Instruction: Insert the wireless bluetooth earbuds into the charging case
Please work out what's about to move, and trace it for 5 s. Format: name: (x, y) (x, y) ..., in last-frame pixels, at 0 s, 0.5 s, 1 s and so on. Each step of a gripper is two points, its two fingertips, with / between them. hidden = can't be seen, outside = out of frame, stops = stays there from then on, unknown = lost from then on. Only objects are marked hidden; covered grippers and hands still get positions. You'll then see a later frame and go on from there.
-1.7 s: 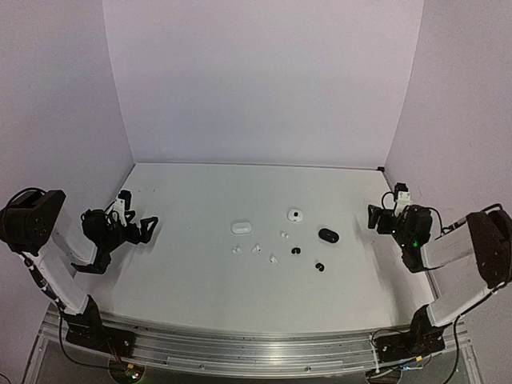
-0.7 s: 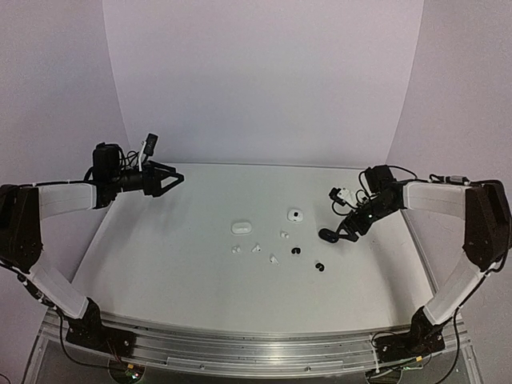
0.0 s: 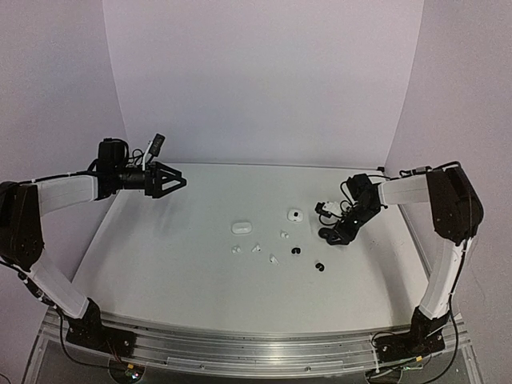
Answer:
black charging case: (328, 235) hidden hidden (234, 163) (228, 164) (224, 166) (222, 171) (219, 176) (218, 175) (219, 171) (220, 167)
robot's left gripper: (180, 175)/(185, 183) (181, 180)/(186, 188) (210, 174)/(211, 183) (225, 162)/(223, 171) (226, 162)/(226, 167) (225, 165)/(225, 167) (223, 169)/(222, 175) (222, 173)/(219, 180) (222, 174)/(218, 181) (211, 163)/(204, 181) (215, 166)/(210, 177)
robot's right gripper: (329, 242)/(335, 232) (326, 240)/(330, 234) (285, 154)/(293, 143) (241, 177)/(247, 165) (228, 171)/(235, 159) (224, 179)/(235, 158) (233, 190)/(251, 158) (223, 196)/(230, 181) (221, 188)/(224, 182) (224, 182)/(227, 175) (224, 178)/(227, 172)

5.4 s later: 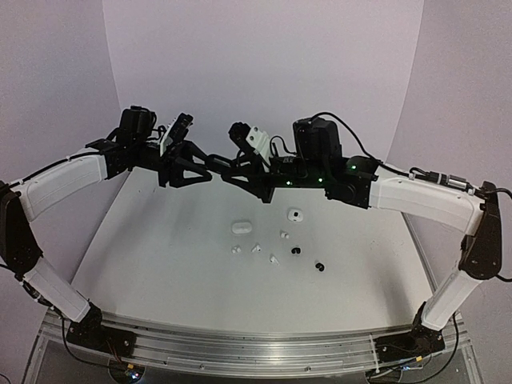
black charging case: (219, 165) (218, 165) (218, 170) (219, 174) (218, 176) (218, 175) (219, 175) (220, 176) (221, 176) (221, 172) (220, 170)
robot's left gripper: (217, 166)/(211, 177) (216, 166)/(213, 173) (218, 171)/(214, 178) (216, 173)/(213, 182) (215, 174)/(212, 184) (215, 175)/(211, 184) (214, 176)/(210, 186) (214, 179)/(211, 186) (214, 181)/(210, 186) (213, 176)/(211, 179) (212, 175)/(210, 179)
robot's right gripper: (223, 176)/(226, 170) (222, 176)/(225, 170) (218, 184)/(230, 160) (219, 182)/(233, 159) (219, 183)/(233, 161) (219, 181)/(233, 160) (221, 169)/(236, 150) (221, 168)/(236, 150) (219, 152)/(234, 136) (281, 132)/(302, 132) (318, 250)/(339, 245)

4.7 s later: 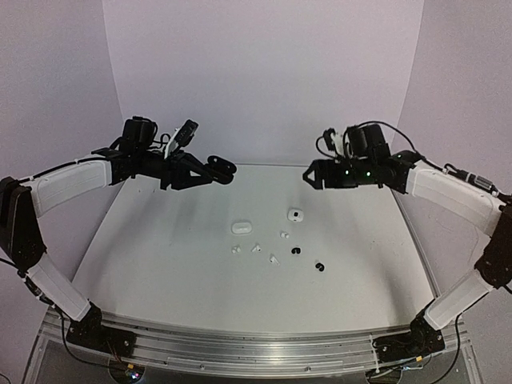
black charging case: (221, 170) (220, 170) (219, 171) (218, 171) (218, 171) (218, 173) (218, 181) (219, 189) (221, 195) stops
black earbud 1: (319, 266) (319, 266) (319, 266) (319, 266) (318, 267) (318, 267) (291, 224) hidden hidden hidden hidden
robot's left gripper: (214, 176)/(211, 179) (212, 176)/(209, 180) (212, 177)/(209, 181) (212, 177)/(209, 181) (212, 177)/(210, 181) (212, 178)/(210, 182) (211, 184)/(208, 188) (216, 197)/(213, 203) stops
robot's right gripper: (303, 178)/(326, 178) (321, 253)/(337, 249) (322, 261)/(335, 257) (320, 264)/(329, 261) (315, 268)/(323, 267) (315, 273)/(317, 273) (298, 236)/(299, 236) (246, 185)/(247, 185) (226, 201)/(226, 200) (233, 202)/(233, 202) (234, 203)/(234, 202)

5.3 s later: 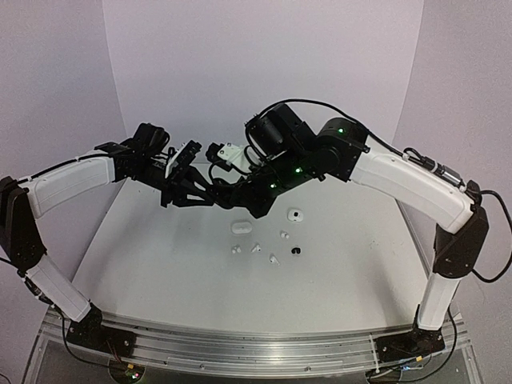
black charging case: (222, 194) (222, 194) (222, 196) (222, 196) (217, 191) (210, 184) (209, 183) (209, 183) (209, 183) (208, 184) (213, 182)
black earbud 2: (296, 250) (296, 250) (296, 250) (296, 250) (296, 250) (296, 250) (296, 251) (296, 252) (296, 252) (292, 234) (267, 190)
robot's left gripper: (217, 195)/(213, 202) (217, 195)/(213, 202) (217, 196)/(213, 203) (216, 200)/(212, 205) (210, 196)/(206, 201) (203, 189)/(200, 194) (202, 188)/(199, 193) (202, 188)/(199, 193) (202, 188)/(199, 193) (203, 188)/(200, 193) (203, 181)/(203, 188)
robot's right gripper: (232, 203)/(232, 202) (230, 204)/(234, 199) (226, 201)/(233, 193) (223, 190)/(233, 179) (250, 162)/(270, 152) (286, 213)/(302, 209) (295, 244)/(303, 240) (297, 251)/(303, 249) (301, 257)/(303, 256) (300, 250)/(301, 250) (262, 172)/(262, 172)

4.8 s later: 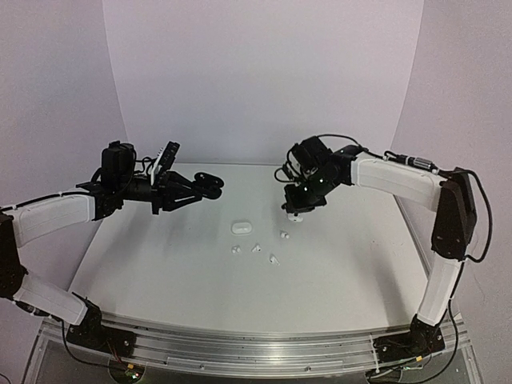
black charging case: (208, 186) (219, 178) (226, 174) (228, 176) stops
black earbud 2: (285, 206) (246, 171) hidden hidden hidden hidden hidden hidden hidden hidden hidden
robot's left gripper: (201, 190)/(201, 196) (208, 178)/(210, 184) (218, 179)/(221, 186) (220, 182)/(222, 189) (221, 184)/(223, 191) (220, 181)/(222, 189) stops
robot's right gripper: (287, 210)/(288, 210) (242, 166)/(243, 166) (226, 168)/(227, 168) (226, 179)/(226, 179) (228, 179)/(229, 179) (226, 183)/(226, 183) stops

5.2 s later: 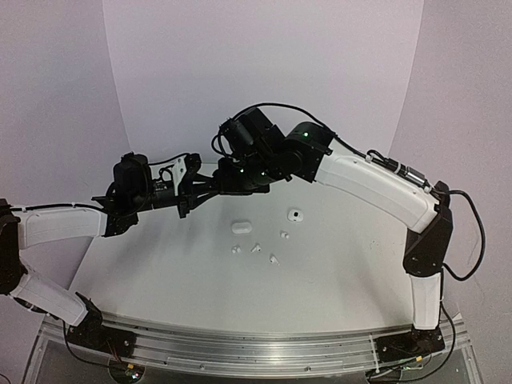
robot's left gripper: (216, 182)/(219, 190) (217, 184)/(220, 192) (217, 186)/(220, 194) (219, 190)/(221, 197) (219, 192)/(220, 199) (219, 192)/(220, 199) (219, 190)/(220, 197) (218, 184)/(221, 191) (218, 182)/(220, 188) stops
robot's right gripper: (224, 186)/(225, 186) (223, 186)/(226, 186) (222, 187)/(228, 187) (221, 186)/(228, 186) (222, 188)/(228, 187) (222, 188)/(228, 188) (223, 186)/(228, 186) (223, 181)/(229, 182) (224, 183)/(231, 184) (228, 186)/(236, 186) (231, 150)/(240, 149)

